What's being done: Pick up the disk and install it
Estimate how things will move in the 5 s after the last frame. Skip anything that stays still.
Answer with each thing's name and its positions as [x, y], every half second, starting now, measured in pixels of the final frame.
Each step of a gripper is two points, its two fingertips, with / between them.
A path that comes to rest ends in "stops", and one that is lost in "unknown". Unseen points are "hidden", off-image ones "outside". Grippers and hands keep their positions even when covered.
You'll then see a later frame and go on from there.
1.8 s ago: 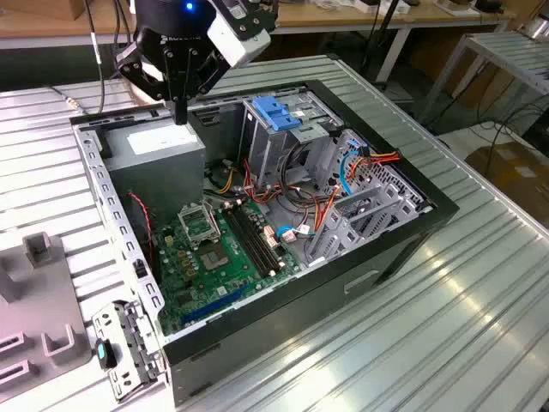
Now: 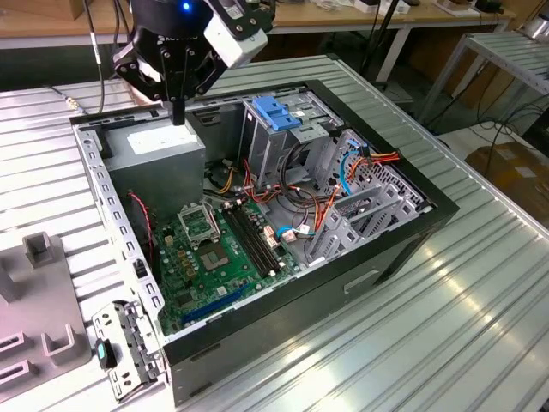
gripper: [180, 124]/[179, 124] [179, 124]/[178, 124] [178, 124]/[177, 124] [176, 124]/[176, 124] [175, 124]/[175, 125] [173, 125]/[173, 125] [168, 126]/[168, 126] [165, 127]/[165, 127] [163, 127]/[162, 127] stops

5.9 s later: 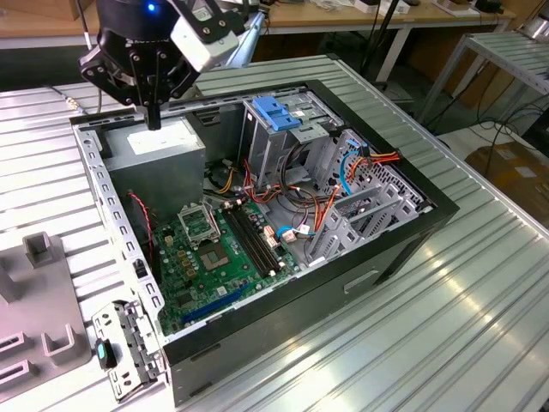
gripper: [156, 129]/[156, 129] [154, 129]/[153, 129] [152, 129]/[152, 130] [150, 130]/[150, 130] [148, 130]/[148, 130] [147, 131]/[146, 131] [145, 131]/[144, 131] [143, 132]/[143, 132] [141, 132]/[140, 132] stops

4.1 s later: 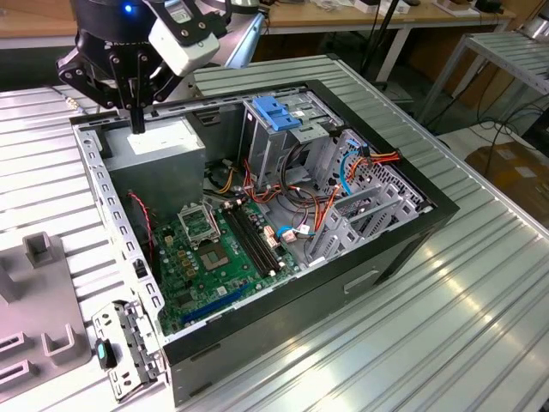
gripper: [140, 132]/[140, 132] [139, 133]/[138, 133] [137, 133]/[136, 133] [135, 133]/[134, 134] [134, 134]/[133, 134] [132, 134]/[132, 134] [130, 135]/[130, 135] [129, 135]/[128, 135] [127, 135]/[126, 136] [124, 136]/[124, 136] [122, 136]/[121, 137]

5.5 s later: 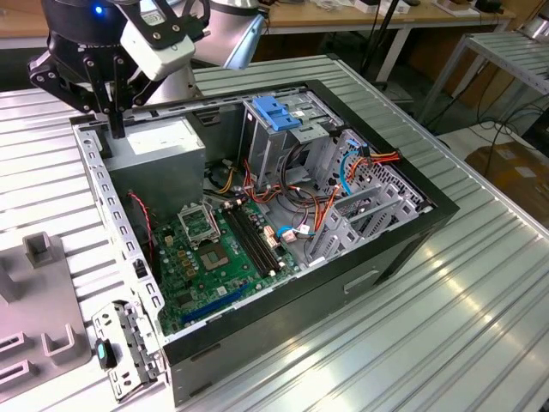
gripper: [120, 137]/[120, 137] [119, 137]/[118, 137] [116, 138]/[115, 138] [112, 139]/[112, 139] [110, 139]/[110, 139] [108, 140]/[108, 140] [106, 140]/[106, 140] [104, 141]/[103, 141] [102, 141]/[102, 141] [100, 142]/[99, 142] [97, 142]/[97, 142]

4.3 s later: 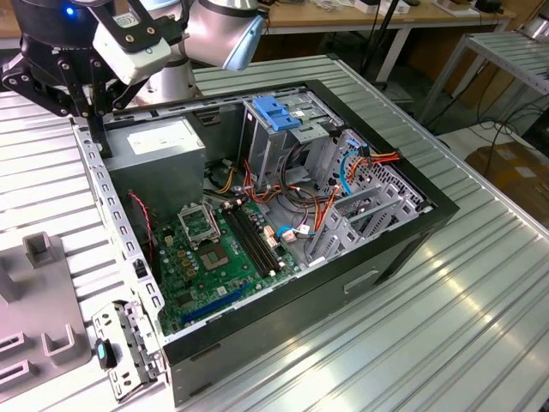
gripper: [101, 141]/[101, 141] [98, 142]/[97, 142] [96, 142]/[95, 143] [94, 143]/[93, 143] [91, 144]/[90, 144] [88, 144]/[88, 144] [84, 145]/[84, 145] [82, 146]/[81, 146] [78, 147]/[77, 147] [76, 147]/[75, 147] [73, 148]/[72, 148]

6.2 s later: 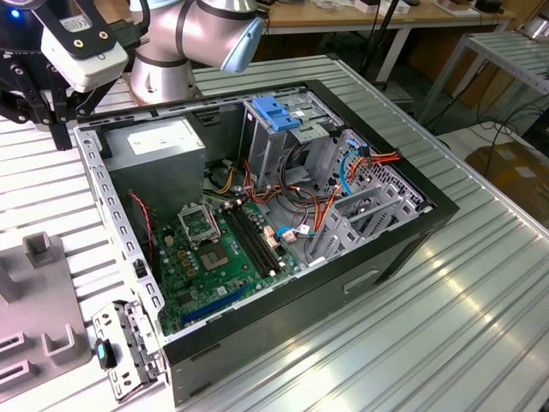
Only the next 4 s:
gripper: [67, 149]/[66, 149] [64, 150]/[63, 150] [61, 150]/[60, 151] [57, 151]/[57, 151] [55, 152]/[54, 152] [52, 153]/[51, 153] [49, 153]/[49, 153] [46, 154]/[46, 154] [43, 154]/[43, 155]

